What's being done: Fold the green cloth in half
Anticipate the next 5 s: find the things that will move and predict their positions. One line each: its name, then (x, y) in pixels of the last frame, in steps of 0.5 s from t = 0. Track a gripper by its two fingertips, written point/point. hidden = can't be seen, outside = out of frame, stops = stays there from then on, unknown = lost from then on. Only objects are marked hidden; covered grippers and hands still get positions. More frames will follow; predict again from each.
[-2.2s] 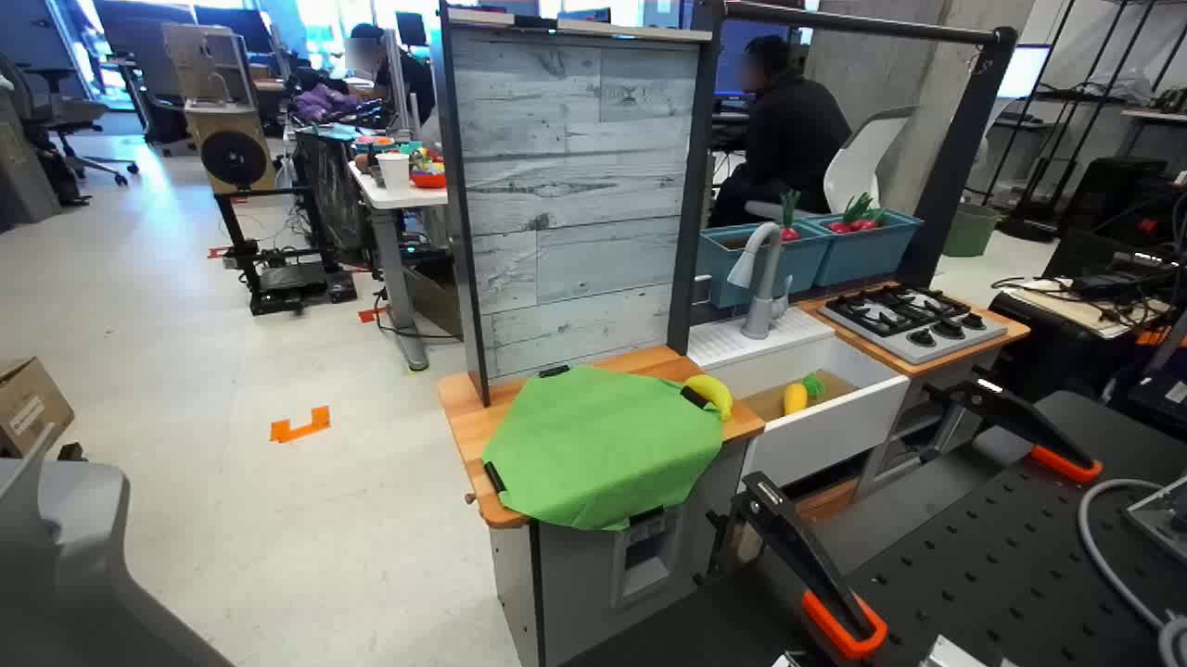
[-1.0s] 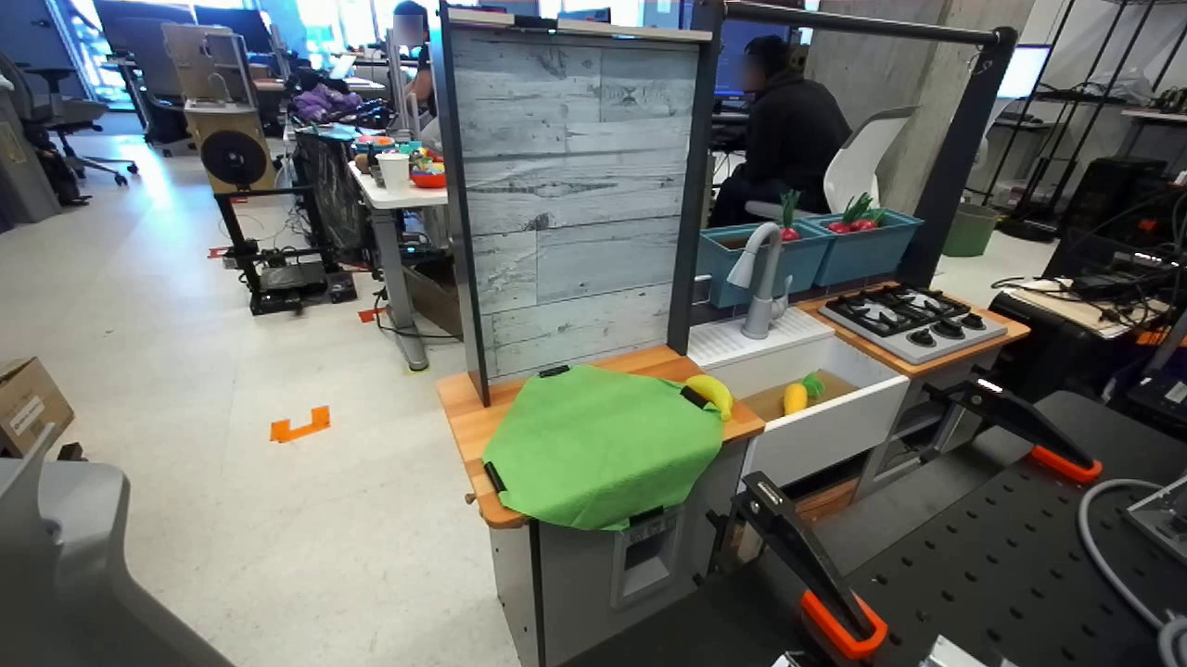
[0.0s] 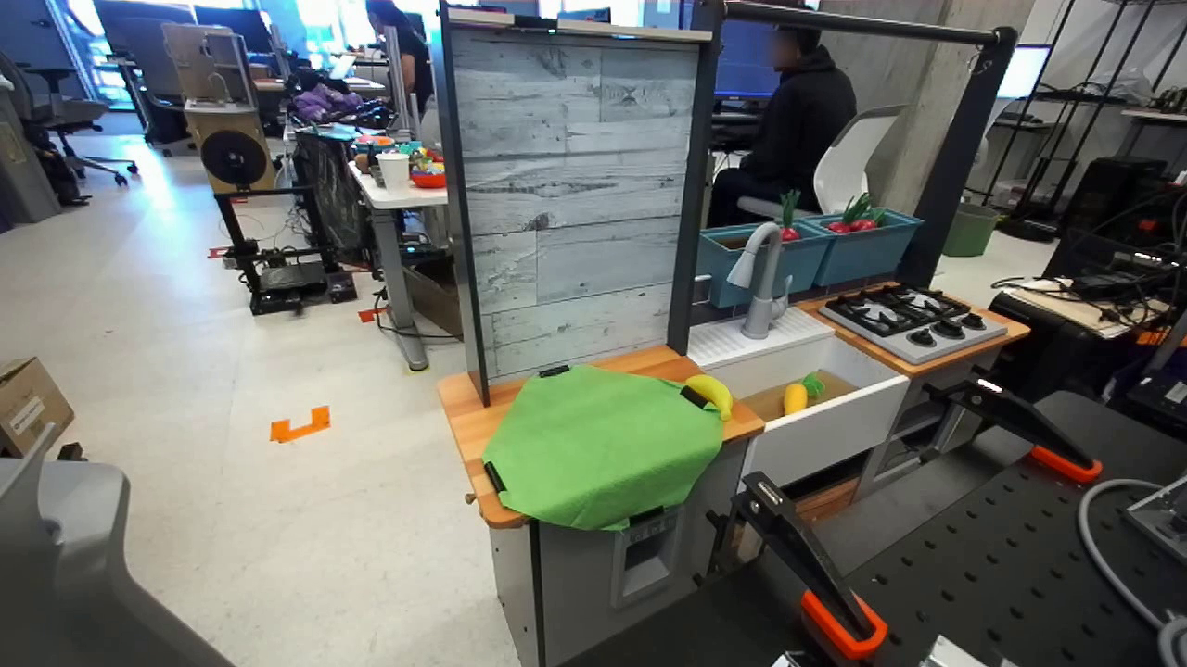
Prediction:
gripper: outside outside outside outside (843, 44)/(744, 32) (706, 143)/(611, 154) (688, 154)/(594, 165) (656, 209)/(563, 225) (598, 321)/(512, 343) (580, 387)/(504, 414) (560, 428)/(489, 461)

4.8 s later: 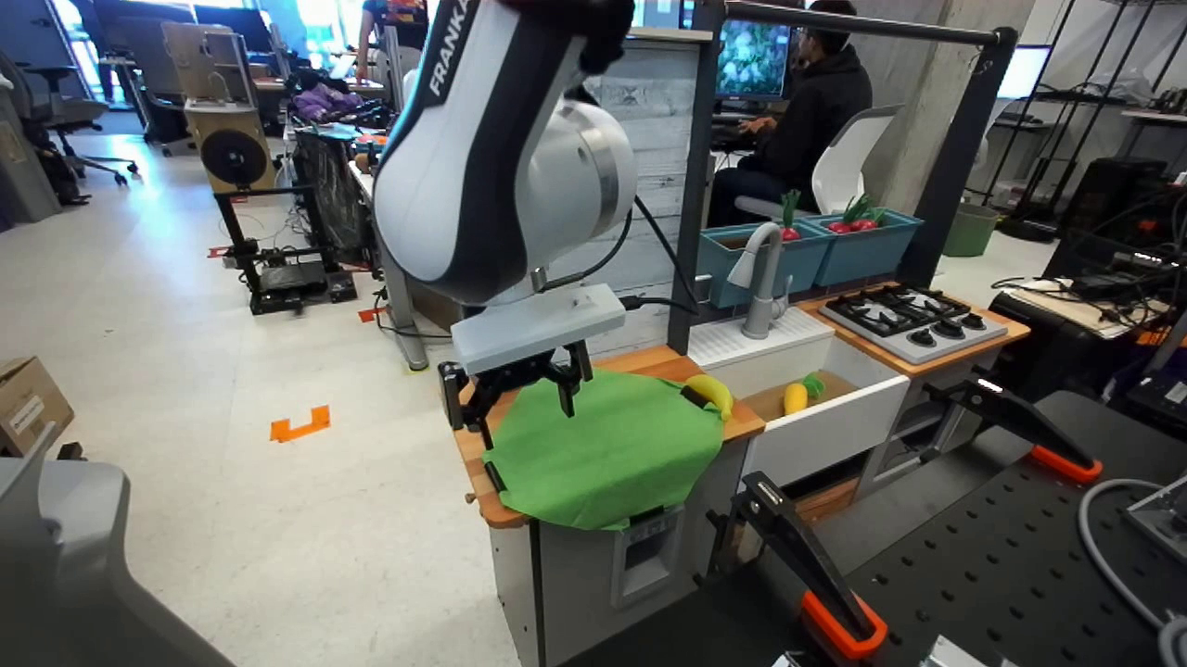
green cloth: (601, 445) (601, 445) (601, 445) (602, 445) (604, 445) (603, 446) (604, 445) (611, 443) (621, 441) (629, 437) (637, 433)
gripper: (566, 413)/(493, 444) (552, 442)/(483, 479) (539, 444)/(472, 482) (527, 460)/(493, 480) (509, 467)/(506, 469) (502, 458)/(500, 459) (498, 434)/(496, 435) (533, 424)/(530, 425) (585, 399)/(583, 400) (616, 390)/(613, 390) (641, 409)/(639, 409)

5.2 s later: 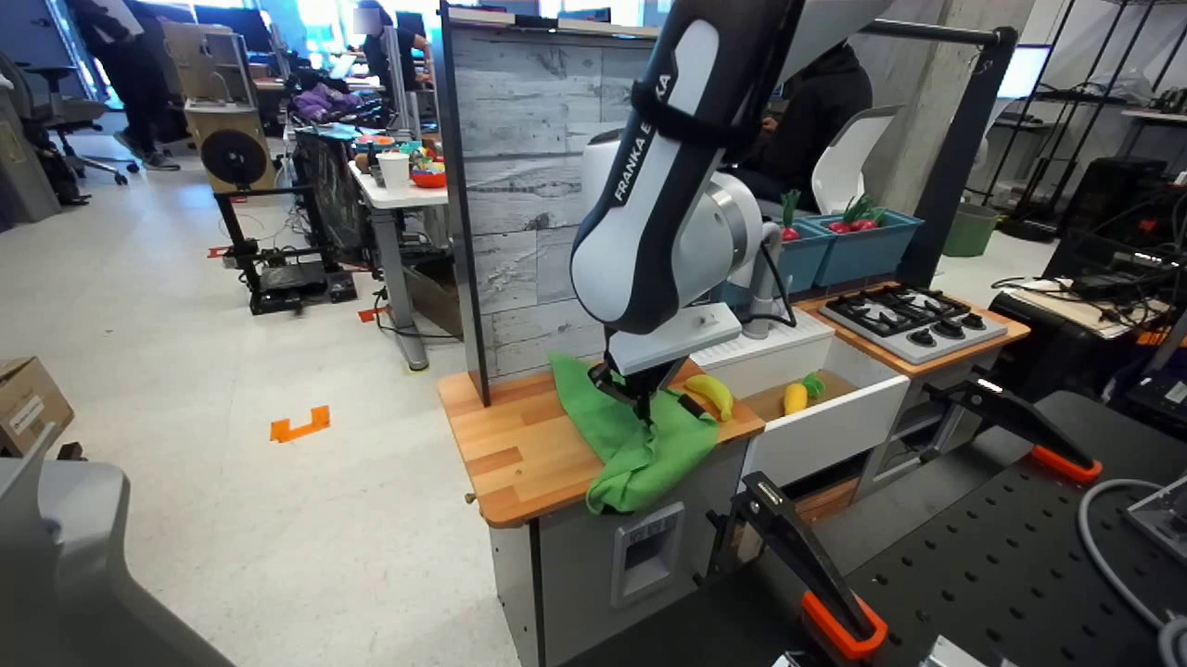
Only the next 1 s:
gripper: (643, 413)/(641, 414) (660, 409)/(630, 421) (671, 396)/(615, 419)

